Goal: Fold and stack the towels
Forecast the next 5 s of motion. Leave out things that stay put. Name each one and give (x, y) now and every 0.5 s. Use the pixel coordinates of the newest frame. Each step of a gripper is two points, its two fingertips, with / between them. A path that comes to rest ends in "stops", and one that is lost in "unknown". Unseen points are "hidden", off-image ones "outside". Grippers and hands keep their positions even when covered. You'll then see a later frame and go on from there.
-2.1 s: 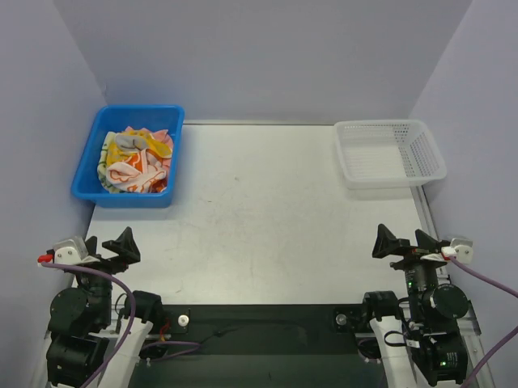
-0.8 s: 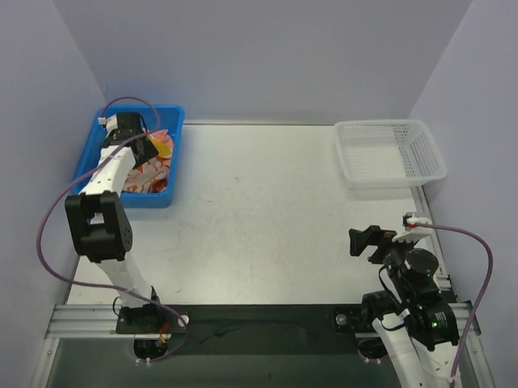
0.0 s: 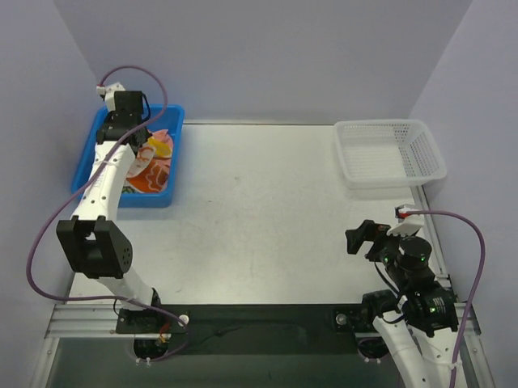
orange and white lion towel: (144, 169) (211, 125) (250, 214) (263, 245) (263, 245) (263, 245) (262, 245) (262, 246) (263, 246) (264, 246) (266, 236)
robot's left gripper: (134, 139)/(134, 139) (205, 93)/(206, 93) (218, 217)/(239, 214) (216, 225)/(236, 226) (232, 220)/(247, 218) (229, 229)/(243, 226) (230, 228)/(244, 225) (229, 228)/(243, 225) (236, 231)/(243, 228) (240, 230)/(247, 228) (245, 227)/(245, 227)
robot's right gripper: (346, 224)/(374, 226) (348, 222)/(376, 225) (332, 217)/(358, 215) (294, 231)/(308, 229) (286, 224)/(296, 224) (283, 226)/(292, 226) (281, 230)/(288, 230) (287, 229)/(287, 229) stops

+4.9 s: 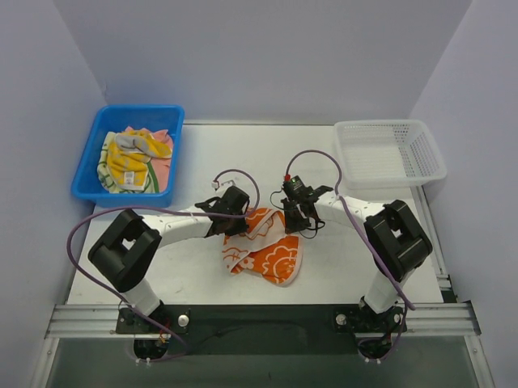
orange and white lion towel: (264, 246) (270, 212) (274, 180) (264, 169) (266, 203) (271, 218) (268, 213) (268, 213) (268, 216) (269, 238) (269, 238)
robot's left gripper: (244, 228)/(245, 228) (239, 200)/(239, 200) (227, 129)/(227, 129) (215, 117)/(215, 117) (214, 154)/(214, 154) (233, 168)/(233, 168) (235, 157)/(248, 143) (250, 203)/(267, 201) (239, 261)/(255, 261) (223, 285)/(243, 284) (237, 182)/(256, 187)
robot's right gripper: (287, 230)/(287, 230) (294, 214)/(294, 214) (314, 137)/(314, 137) (328, 134)/(328, 134) (335, 153)/(335, 153) (302, 141)/(302, 141) (295, 138)/(313, 135) (296, 191)/(304, 190) (289, 257)/(295, 256) (300, 285)/(307, 283) (299, 186)/(310, 185)

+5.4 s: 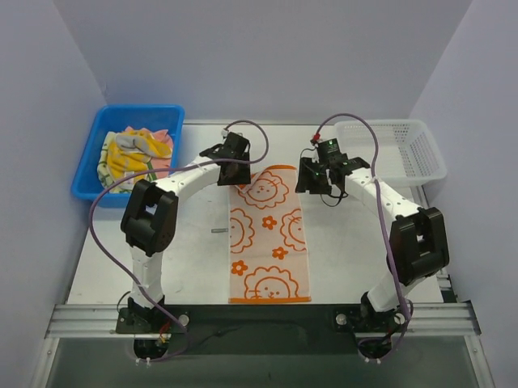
robot's left gripper: (230, 183)/(247, 182) (239, 193)/(251, 187) (241, 189)/(252, 181) (242, 186)/(252, 178) (249, 180)/(249, 180) (245, 180)/(245, 179) (243, 181)/(243, 181) (242, 182)/(242, 182) (241, 182)/(241, 182) (240, 183)/(240, 183) (239, 189)/(239, 189)
robot's right gripper: (298, 189)/(308, 190) (296, 189)/(306, 190) (296, 189)/(306, 190) (294, 196)/(302, 197) (294, 183)/(302, 184) (296, 162)/(304, 162) (292, 165)/(303, 166) (293, 166)/(299, 168) (295, 169)/(295, 169) (300, 172)/(300, 172) (292, 174)/(306, 181)

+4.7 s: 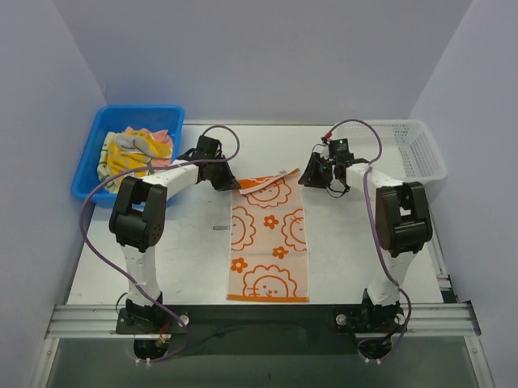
orange and white lion towel: (269, 239) (269, 240) (269, 241) (269, 240) (269, 222) (270, 197) (269, 210) (269, 214) (270, 214) (271, 217) (272, 221)
robot's left gripper: (239, 186)/(239, 186) (238, 191)/(239, 190) (239, 191)/(239, 191) (239, 192)/(239, 192) (237, 154)/(238, 154) (234, 163)/(234, 163) (233, 211)/(233, 211) (234, 235)/(235, 235) (235, 238)/(235, 238) (237, 229)/(237, 229) (237, 248)/(238, 247)
robot's right gripper: (300, 182)/(304, 183) (290, 160)/(300, 166) (297, 174)/(304, 179) (299, 181)/(299, 181) (305, 151)/(305, 151) (303, 154)/(303, 155) (304, 193)/(304, 193) (305, 232)/(306, 232) (305, 232)/(306, 232) (308, 227)/(308, 228) (307, 242)/(307, 243)

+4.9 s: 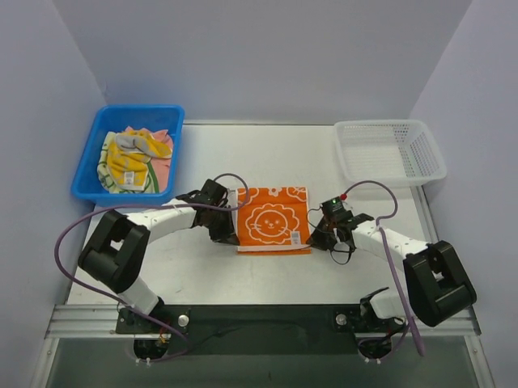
orange and white lion towel: (273, 221) (271, 222) (273, 222) (272, 226) (269, 231) (267, 233) (264, 237) (260, 242) (260, 242) (258, 242) (255, 242)
robot's left gripper: (238, 243)/(238, 243) (238, 248)/(238, 248) (239, 235)/(239, 235) (236, 242)/(237, 242) (226, 253)/(240, 249) (231, 238)/(243, 236) (230, 267)/(237, 266) (233, 227)/(247, 222) (247, 206)/(249, 205) (242, 211)/(244, 210) (237, 211)/(241, 209)
robot's right gripper: (308, 242)/(309, 243) (307, 242)/(307, 243) (309, 233)/(310, 233) (309, 251)/(310, 251) (304, 255)/(312, 260) (298, 251)/(299, 251) (294, 262)/(295, 262) (276, 213)/(286, 217) (260, 200)/(268, 203) (279, 198)/(286, 203) (287, 199)/(294, 204)

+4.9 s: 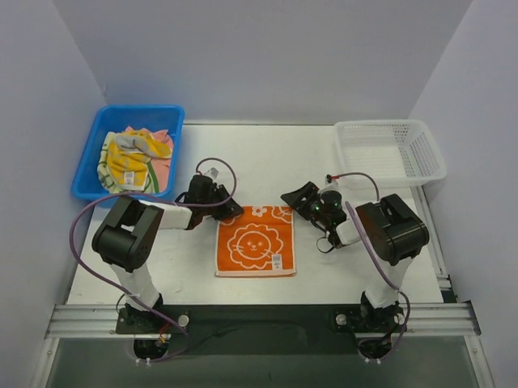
orange and white lion towel: (255, 242) (255, 242) (254, 241) (253, 241) (253, 241) (253, 240) (251, 239) (251, 238) (252, 232) (254, 225) (255, 219)
robot's left gripper: (239, 211)/(243, 209) (231, 206)/(235, 204) (223, 210)/(228, 207) (209, 197)/(224, 192) (213, 206)/(226, 208) (214, 206)/(223, 208) (215, 206)/(222, 207) (217, 206)/(222, 207) (219, 205)/(220, 206) (221, 196)/(221, 196) (219, 188)/(219, 188)
robot's right gripper: (286, 198)/(293, 203) (281, 199)/(286, 201) (285, 210)/(287, 210) (286, 191)/(293, 191) (289, 205)/(296, 204) (286, 208)/(293, 206) (283, 206)/(288, 205) (280, 206)/(286, 204) (283, 205)/(283, 205) (287, 191)/(287, 191) (291, 184)/(291, 184)

